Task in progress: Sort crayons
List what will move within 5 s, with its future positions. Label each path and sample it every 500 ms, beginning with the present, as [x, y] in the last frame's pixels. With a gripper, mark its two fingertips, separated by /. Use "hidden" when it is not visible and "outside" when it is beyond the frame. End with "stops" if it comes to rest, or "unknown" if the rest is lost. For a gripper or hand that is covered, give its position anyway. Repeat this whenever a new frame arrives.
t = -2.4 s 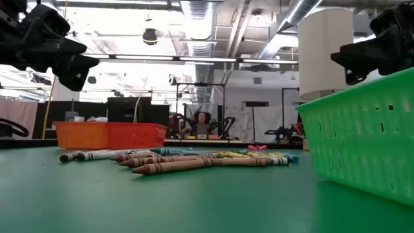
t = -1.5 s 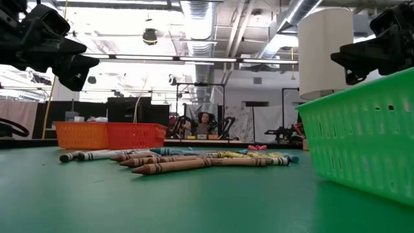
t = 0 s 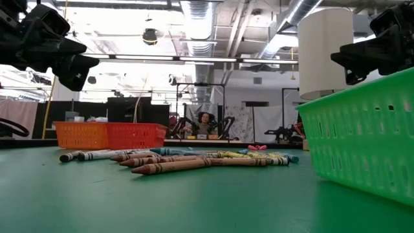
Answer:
robot's left gripper: [96, 62]/[85, 50] [96, 61]/[85, 50] [96, 62]/[85, 50] [96, 62]/[85, 50] [96, 62]/[85, 50] [100, 63]/[92, 50] [111, 71]/[110, 60] [113, 48]/[112, 36] [107, 62]/[99, 53] [98, 110]/[104, 109] [69, 121]/[86, 120]

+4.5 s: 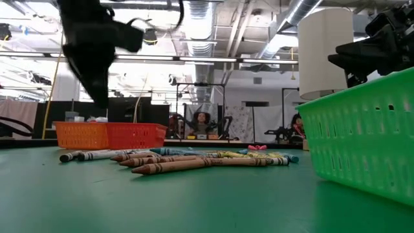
gray-wrapped black crayon: [74, 155] [74, 155] [74, 155] [74, 155] [73, 155] [71, 156] [65, 152] [84, 127] [98, 115] [103, 118] hidden
robot's left gripper: [98, 110]/[104, 109] [69, 121]/[86, 120] [67, 127]/[89, 126] [62, 143]/[86, 141] [59, 154]/[84, 151] [71, 153]/[73, 153] [71, 147]/[71, 147] [91, 120]/[91, 120] [107, 93]/[107, 93] [105, 97]/[105, 97] [100, 102]/[100, 102]

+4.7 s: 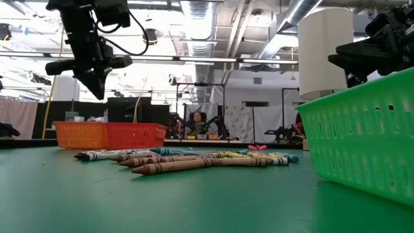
gray-wrapped black crayon: [94, 154] [94, 154] [94, 154] [94, 154] [94, 154] [94, 154] [94, 154] [89, 154] [82, 149] [99, 123] [114, 88]
robot's left gripper: [101, 100]/[101, 100] [106, 102]/[106, 101] [126, 85]/[132, 78] [109, 85]/[119, 76] [82, 115]/[98, 110] [77, 144]/[99, 139] [75, 153]/[98, 149] [81, 156]/[89, 155] [85, 154]/[86, 154] [111, 116]/[111, 115] [118, 87]/[118, 86]
robot's right gripper: [336, 55]/[329, 63] [336, 55]/[329, 63] [335, 54]/[329, 63] [335, 19]/[328, 29] [339, 11]/[333, 21] [339, 18]/[332, 27] [339, 23]/[333, 32] [339, 24]/[333, 33] [339, 24]/[333, 33] [339, 24]/[333, 33] [335, 31]/[330, 40]

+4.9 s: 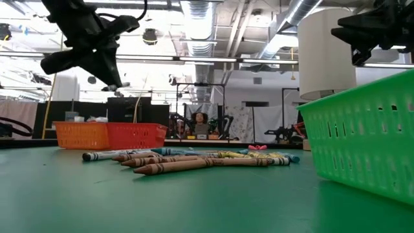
gray-wrapped black crayon: [116, 87] [107, 92] [98, 96] [96, 103] [94, 110] hidden hidden hidden hidden hidden hidden
robot's left gripper: [120, 86]/[120, 86] [111, 93]/[111, 93] [99, 99]/[100, 99] [95, 111]/[96, 111] [95, 113]/[96, 114] [97, 115]/[97, 115] [91, 124]/[91, 124] [95, 123]/[97, 123] [94, 122]/[104, 123] [119, 107]/[129, 104] [139, 85]/[148, 80]
robot's right gripper: [337, 27]/[331, 35] [334, 37]/[329, 46] [334, 37]/[329, 46] [334, 37]/[329, 46] [334, 37]/[329, 46] [334, 37]/[329, 46] [334, 37]/[329, 46] [334, 37]/[329, 46] [334, 37]/[329, 46] [326, 62]/[325, 69] [305, 83]/[307, 90]

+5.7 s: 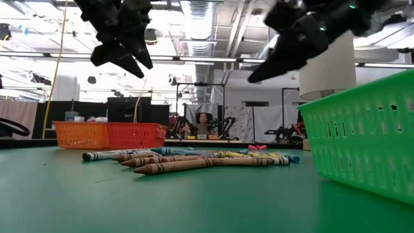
gray-wrapped black crayon: hidden hidden hidden hidden hidden hidden hidden hidden hidden [228, 141] [204, 93]
robot's left gripper: [144, 76]/[152, 68] [144, 75]/[151, 67] [144, 75]/[152, 68] [144, 75]/[152, 68] [144, 75]/[152, 68] [145, 75]/[152, 68] [145, 75]/[152, 68] [145, 75]/[153, 68] [145, 75]/[153, 68] [145, 75]/[153, 67] [160, 49]/[167, 43]
robot's right gripper: [250, 77]/[248, 79] [247, 113]/[242, 111] [249, 149]/[243, 144] [248, 148]/[240, 142] [244, 135]/[235, 131] [244, 148]/[236, 144] [245, 146]/[235, 142] [252, 158]/[241, 154] [248, 152]/[247, 152] [238, 144]/[238, 144] [208, 101]/[208, 101]

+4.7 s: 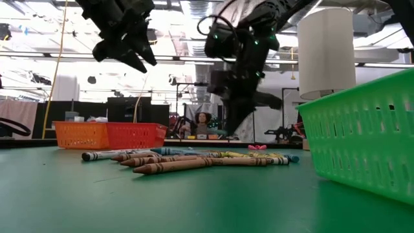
gray-wrapped black crayon: [219, 132] [193, 67] [198, 14] [201, 3] hidden hidden hidden [182, 2] [182, 2] [182, 3] [179, 9]
robot's left gripper: [150, 68]/[158, 63] [172, 30]/[177, 23] [188, 4]/outside outside outside outside outside outside outside outside [183, 16]/[183, 15]
robot's right gripper: [229, 132]/[229, 132] [200, 71]/[200, 71] [206, 14]/[206, 14] outside outside outside outside outside outside [187, 1]/[187, 2] [193, 20]/[191, 25]

